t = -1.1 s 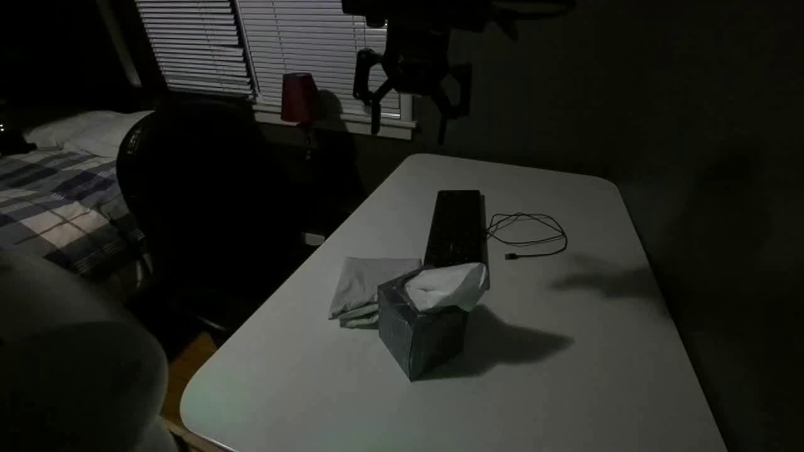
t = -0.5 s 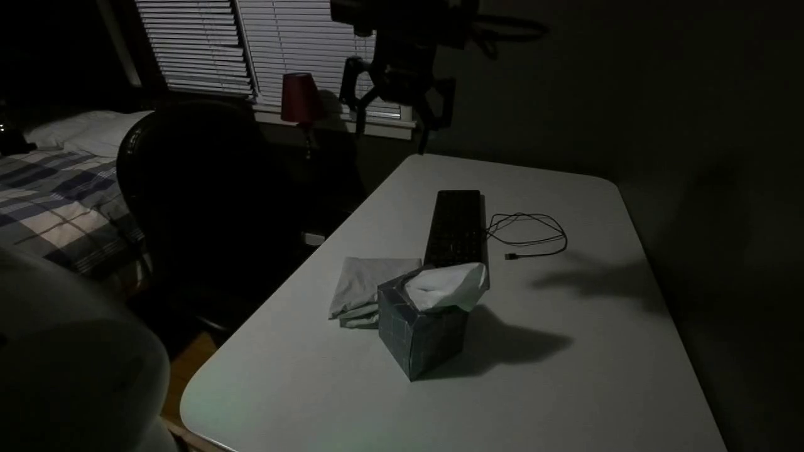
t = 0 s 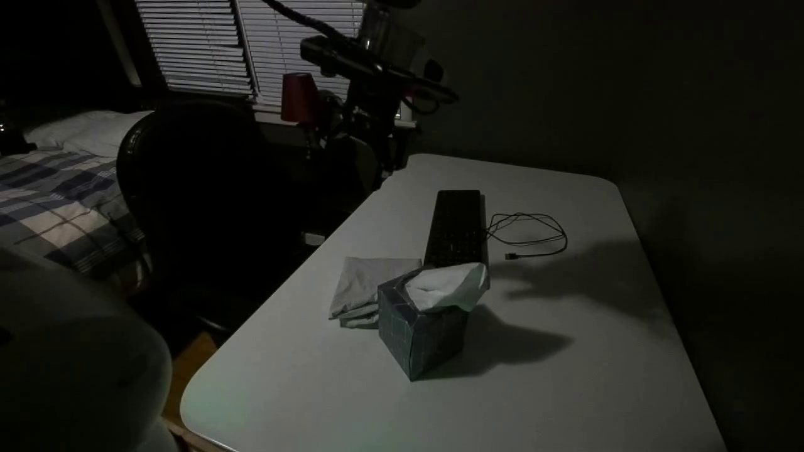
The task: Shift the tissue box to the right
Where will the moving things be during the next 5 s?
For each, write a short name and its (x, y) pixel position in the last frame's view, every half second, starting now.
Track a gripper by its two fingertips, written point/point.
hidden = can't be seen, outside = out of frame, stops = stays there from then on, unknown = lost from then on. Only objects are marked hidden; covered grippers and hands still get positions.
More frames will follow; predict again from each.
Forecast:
gripper: (374, 191)/(329, 169) (354, 240)/(324, 215) (363, 251)/(338, 225) (404, 259)/(380, 235) (411, 263)/(390, 240) (412, 270)/(396, 253) (411, 272)/(399, 258) (407, 275)/(395, 260) (402, 279)/(391, 265) (407, 284)/(396, 271) (409, 285)/(398, 274)

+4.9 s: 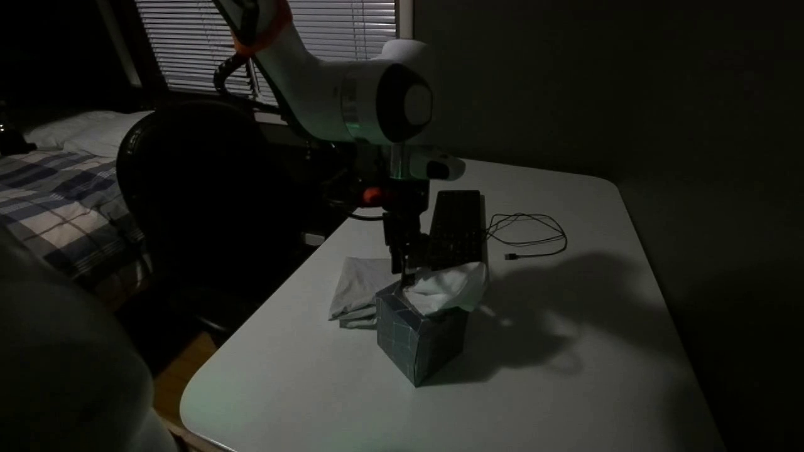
patterned tissue box: (426, 320) (425, 319) (429, 314) (483, 295) (511, 278) (544, 267) (583, 255) (614, 245) (637, 268) (650, 280) (658, 281)
gripper: (409, 284)/(399, 274) (409, 290)/(399, 279) (408, 281)/(405, 279) (453, 261)/(451, 260) (482, 242)/(478, 241) (498, 244)/(494, 243) (561, 224)/(556, 224) (586, 231)/(581, 231) (612, 258)/(607, 258) (630, 264)/(625, 264) (656, 248)/(623, 252)

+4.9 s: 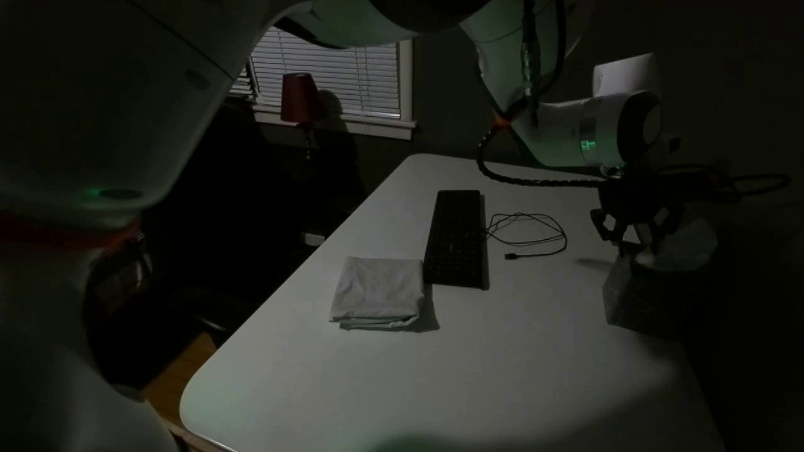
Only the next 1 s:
gripper: (653, 252)/(624, 256) (658, 223)/(599, 227) (572, 189)/(517, 178)

